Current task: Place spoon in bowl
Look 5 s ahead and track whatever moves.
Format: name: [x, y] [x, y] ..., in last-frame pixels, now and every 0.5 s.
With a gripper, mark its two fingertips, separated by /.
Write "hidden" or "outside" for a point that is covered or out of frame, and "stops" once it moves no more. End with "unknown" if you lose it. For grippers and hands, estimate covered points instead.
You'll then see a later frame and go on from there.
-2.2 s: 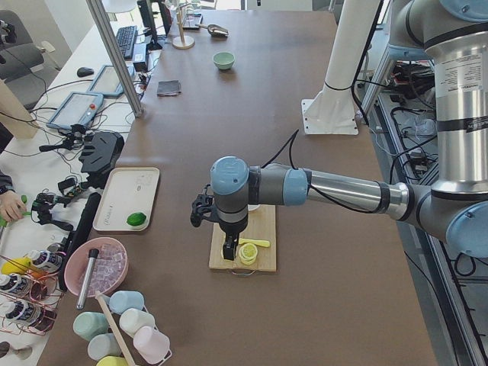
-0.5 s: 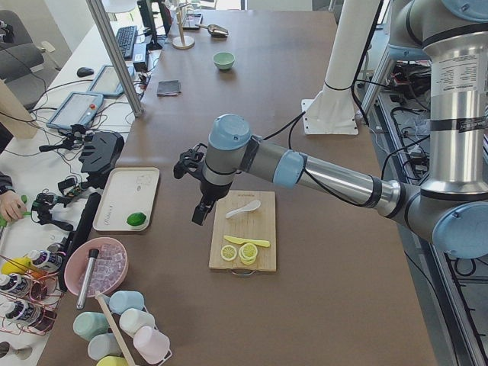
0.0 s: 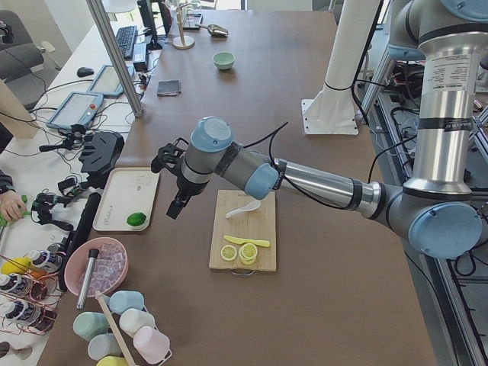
light green bowl: [223, 60] [223, 60] [223, 60] [223, 61] [222, 63] [220, 65] [222, 76] [227, 95] [231, 112] stops
robot's left gripper: [174, 215]/[189, 194] [176, 213]/[191, 193] [178, 214]/[193, 194] [178, 213]/[193, 193] [178, 213]/[193, 193] [178, 213]/[193, 193] [177, 212]/[192, 192] [177, 211]/[192, 191] [179, 209]/[193, 189] [187, 211]/[198, 190] [227, 222]/[228, 198]
robot's right gripper: outside [231, 10]/[229, 3] [223, 36]/[223, 30] [222, 51]/[224, 45] [223, 58]/[225, 54] [222, 58]/[222, 58] [217, 74]/[218, 74] [226, 97]/[226, 97] [231, 105]/[233, 104] [217, 88]/[223, 82] [209, 45]/[213, 38]

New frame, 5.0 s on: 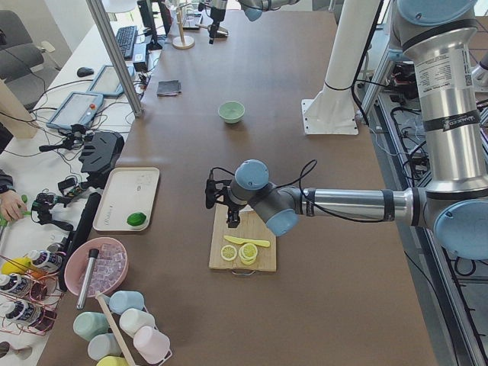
white spoon: [244, 208] [244, 208] [244, 208] [244, 208] [243, 208] [241, 203] [223, 161] [222, 135] [227, 115] [228, 109] [226, 114]
robot's left gripper: [229, 222]/[229, 198] [242, 222]/[236, 200] [240, 216]/[234, 198] [239, 215]/[235, 204] [239, 216]/[237, 207] [237, 210]/[236, 206] [219, 170]/[218, 167] [216, 123]/[215, 120] [223, 111]/[222, 109] [229, 112]/[227, 104] [230, 115]/[226, 99]
robot's right gripper: [210, 42]/[213, 35] [217, 17]/[217, 11] [220, 13]/[220, 7] stops

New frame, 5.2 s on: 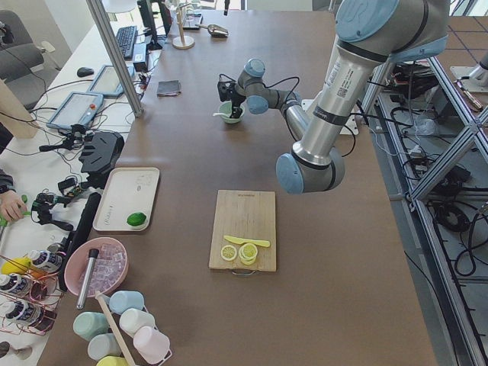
robot's left gripper: [231, 118]/[227, 102] [224, 127]/[224, 113] [204, 155]/[211, 139] [199, 207]/[210, 188] [213, 241]/[222, 218] [223, 251]/[232, 226] [226, 260]/[234, 235] stops
robot's right gripper: [224, 13]/[224, 7] [234, 15]/[233, 8] [239, 14]/[239, 6] [240, 2]/outside [248, 4]/outside [249, 7]/[247, 0] stops

